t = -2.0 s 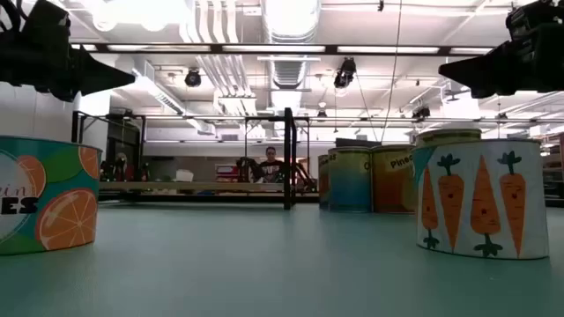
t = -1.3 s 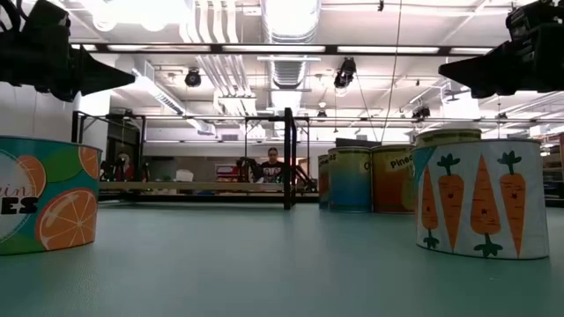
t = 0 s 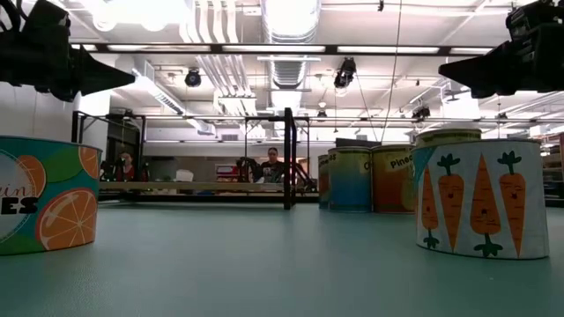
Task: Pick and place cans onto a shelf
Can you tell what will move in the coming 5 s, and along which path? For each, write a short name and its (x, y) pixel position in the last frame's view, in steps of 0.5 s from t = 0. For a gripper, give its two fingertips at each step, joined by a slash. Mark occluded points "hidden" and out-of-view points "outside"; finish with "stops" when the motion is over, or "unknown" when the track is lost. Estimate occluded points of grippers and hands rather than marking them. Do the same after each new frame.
robot's left gripper: (133, 79)/(133, 79) (133, 79)/(133, 79) (133, 79)/(133, 79) (132, 35)/(132, 35) outside outside outside (90, 45)/(90, 45) (85, 69)/(83, 67) (78, 107)/(50, 72) (75, 133)/(29, 103)
robot's right gripper: (443, 78)/(443, 78) (444, 73)/(444, 73) (455, 16)/(455, 16) outside outside stops

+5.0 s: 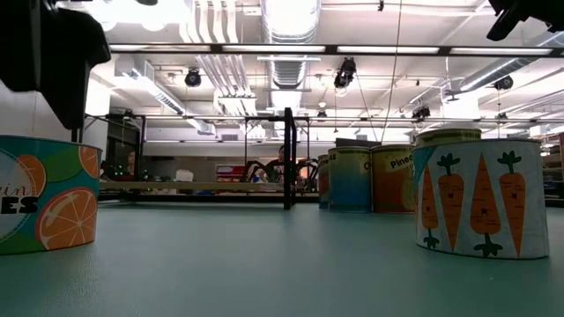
mandarin oranges can: (41, 195) (41, 195) (41, 195) (70, 148) (141, 110) (164, 121) (150, 142) (145, 152) (142, 158) stops
robot's left gripper: (75, 133)/(29, 103) (76, 157)/(27, 140) (67, 176)/(18, 175) (58, 160)/(16, 159) (180, 79)/(187, 80) (154, 111)/(174, 115) (127, 136)/(150, 139) (132, 144)/(156, 149) stops

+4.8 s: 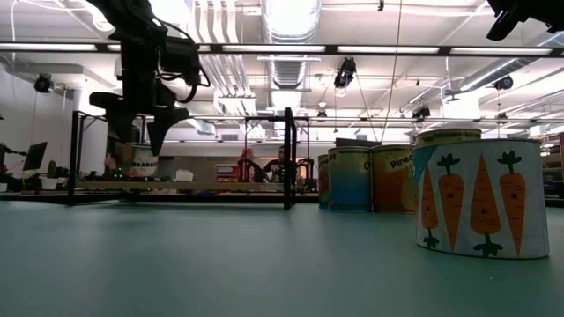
mandarin oranges can: (140, 160) (143, 166) (141, 167) (141, 167) (141, 167) (141, 167) (141, 167) (128, 167) (118, 166) stops
robot's left gripper: (130, 149)/(154, 154) (131, 147)/(158, 154) (154, 127)/(180, 129) (151, 145)/(153, 145) (149, 150)/(149, 150) (132, 149)/(132, 149) (141, 150)/(141, 150) (118, 155)/(118, 155) stops

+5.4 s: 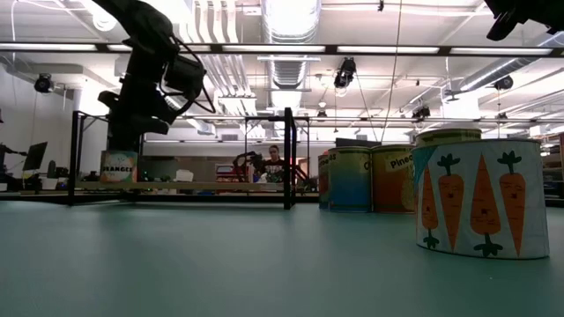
robot's left gripper: (120, 156)/(120, 156) (119, 155)/(119, 155) (117, 151)/(117, 151) (194, 115)/(194, 115) outside outside outside outside outside stops
robot's right gripper: outside outside outside outside outside (383, 11)/(383, 11) (370, 56)/(370, 56) (403, 112)/(403, 112) (386, 120)/(389, 124) (391, 147)/(395, 149) (380, 160)/(388, 165)

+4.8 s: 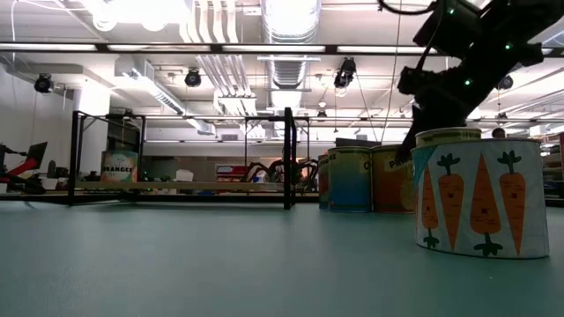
orange and yellow pineapple can: (395, 179) (394, 179) (351, 130) (308, 81) (261, 68) (209, 109) (180, 142) (184, 151) (189, 155) stops
robot's left gripper: outside outside outside outside outside outside outside outside outside outside (183, 89)/(183, 89)
robot's right gripper: (387, 160)/(394, 164) (379, 160)/(385, 163) (381, 130)/(387, 137) (338, 31)/(346, 54) (231, 36)/(251, 54) (196, 95)/(216, 104) (169, 124)/(190, 130) (172, 132)/(195, 136) (190, 107)/(211, 111) (243, 16)/(251, 30) (316, 13)/(314, 19)

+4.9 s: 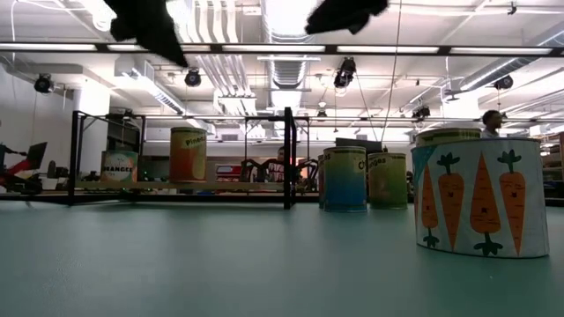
orange and yellow pineapple can: (189, 155) (189, 155) (188, 156) (188, 157) (192, 158) (200, 159) (202, 159) stops
robot's left gripper: (186, 72)/(186, 72) (195, 105)/(195, 105) (189, 128)/(189, 128) (183, 137)/(183, 137) (190, 139)/(190, 139) (203, 139)/(203, 139) (203, 139)/(203, 139) (203, 145)/(203, 145) (207, 140)/(207, 140) (221, 105)/(221, 105) (289, 34)/(289, 34)
robot's right gripper: (302, 17)/(300, 25) (360, 9)/(359, 10) (372, 7)/(372, 7) (372, 7)/(372, 7) (372, 7)/(372, 7) (372, 6)/(372, 7) (372, 6)/(372, 7) (372, 7)/(372, 7) (372, 7)/(372, 7) (374, 6)/(373, 7) outside

